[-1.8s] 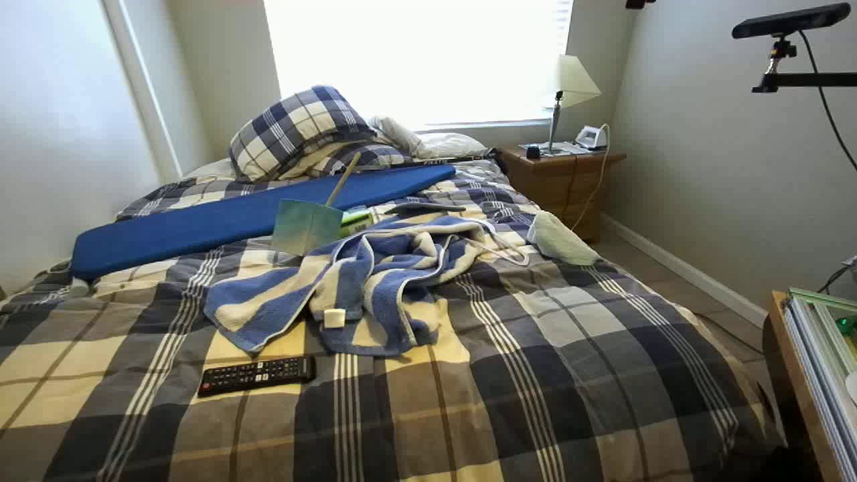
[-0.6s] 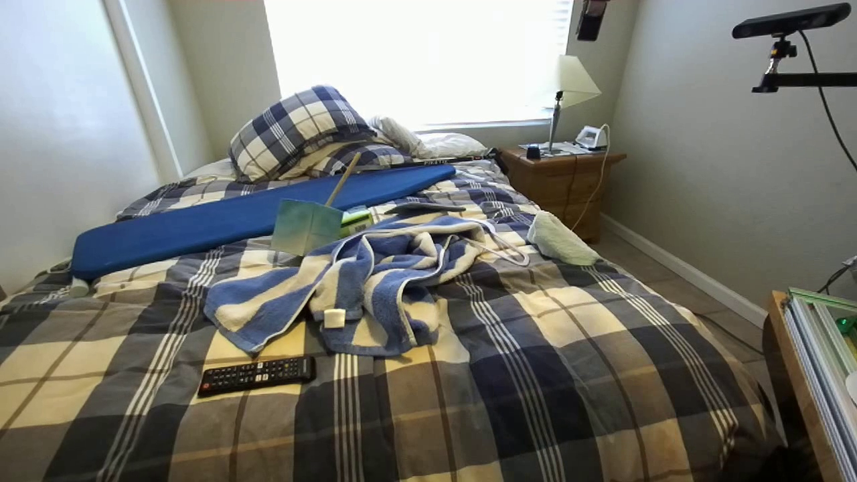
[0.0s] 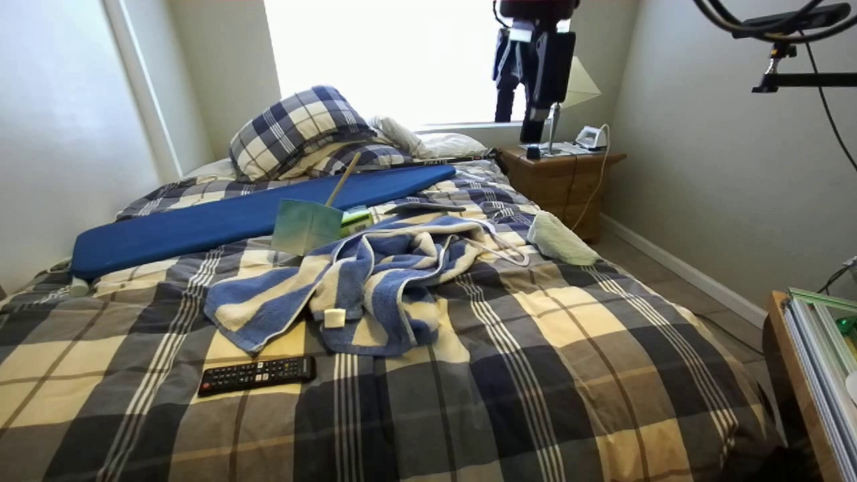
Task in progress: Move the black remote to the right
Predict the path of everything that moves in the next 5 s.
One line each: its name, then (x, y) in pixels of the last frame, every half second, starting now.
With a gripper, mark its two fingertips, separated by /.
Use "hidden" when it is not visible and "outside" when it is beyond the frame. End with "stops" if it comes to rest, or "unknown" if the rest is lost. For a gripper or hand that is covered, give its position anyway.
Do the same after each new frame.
gripper: (502, 122)/(528, 142) (441, 166)/(480, 201) (406, 179)/(439, 216) (406, 178)/(438, 216) (390, 200)/(417, 237) (352, 238)/(361, 277) (321, 289)/(315, 333) (305, 311)/(296, 355) (300, 309)/(291, 353) (302, 312)/(293, 356) (302, 327)/(293, 371)

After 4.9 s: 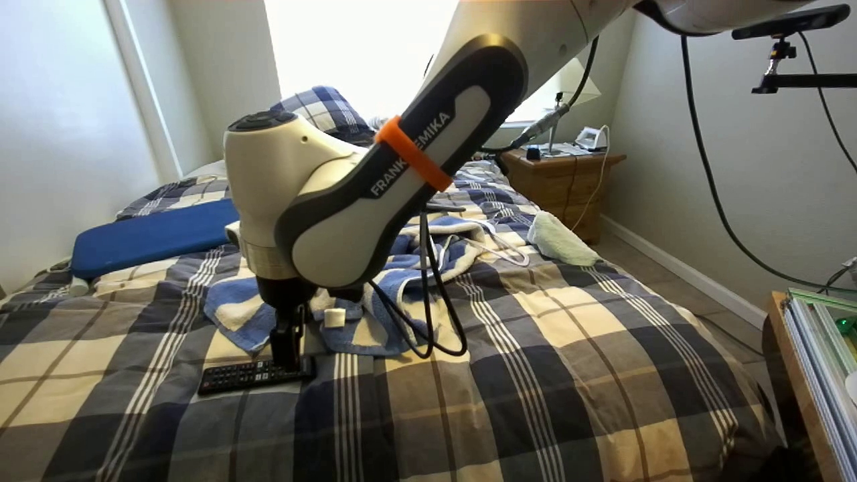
black remote: (257, 374) (257, 374) (257, 374) (255, 376) (254, 380) (290, 360) (352, 323) (413, 287) (484, 264) (559, 249) (574, 255)
gripper: (302, 324)/(293, 369) (295, 337)/(285, 382) (287, 347)/(279, 387) (280, 366)/(275, 390) (284, 369)/(278, 393) (291, 355)/(280, 381) (359, 318)/(349, 342) (426, 280)/(412, 298) (508, 266)/(490, 278) (591, 261)/(570, 268) (573, 243)/(553, 246)

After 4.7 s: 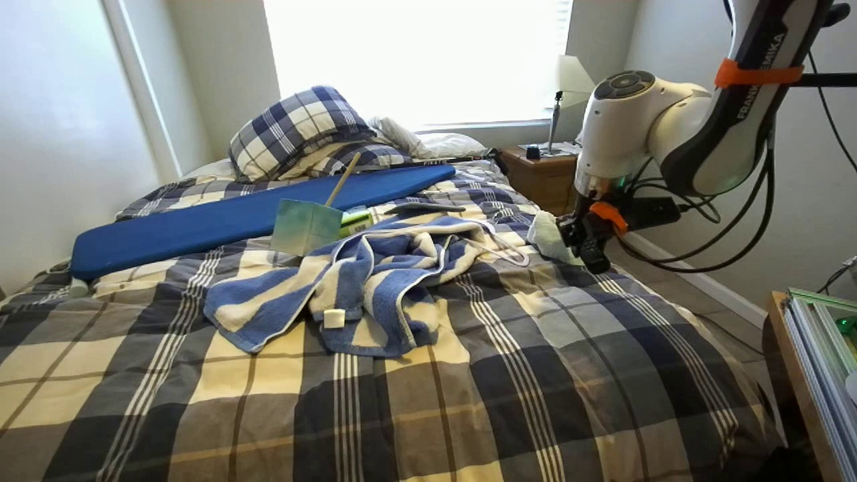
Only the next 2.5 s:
black remote: (584, 244) (569, 260) (554, 277) (542, 291) stops
gripper: (596, 250)/(575, 255) (566, 255)/(545, 258) (563, 289)/(543, 291) (554, 296)/(526, 299) (563, 322)/(521, 333) (620, 293)/(574, 322)

